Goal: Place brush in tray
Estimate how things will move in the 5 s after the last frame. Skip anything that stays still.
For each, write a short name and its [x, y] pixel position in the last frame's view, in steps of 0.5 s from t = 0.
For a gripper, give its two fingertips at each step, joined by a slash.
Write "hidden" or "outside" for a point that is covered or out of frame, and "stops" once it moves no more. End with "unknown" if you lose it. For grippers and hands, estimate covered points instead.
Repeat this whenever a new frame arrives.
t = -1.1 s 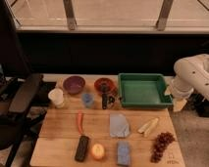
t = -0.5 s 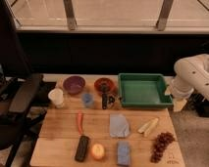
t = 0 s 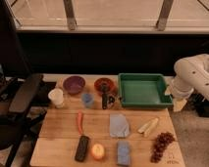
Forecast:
robot's right gripper: [177, 112]/[167, 96] [177, 113]/[167, 96] [177, 112]/[166, 96] [176, 110]/[165, 94] [158, 100]/[144, 87] [144, 98]/[128, 87] [144, 97]/[128, 86] [129, 86]/[113, 80] [116, 86]/[100, 84] [113, 92]/[98, 91] [113, 98]/[98, 96]

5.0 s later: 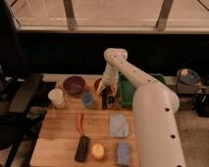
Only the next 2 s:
black-handled brush: [104, 94] [106, 89] [107, 84] [113, 76] [127, 72]
robot's right gripper: [113, 98]/[98, 96] [109, 98]/[103, 98] [107, 93]/[106, 93] [111, 81]/[110, 81] [126, 75]/[124, 75]

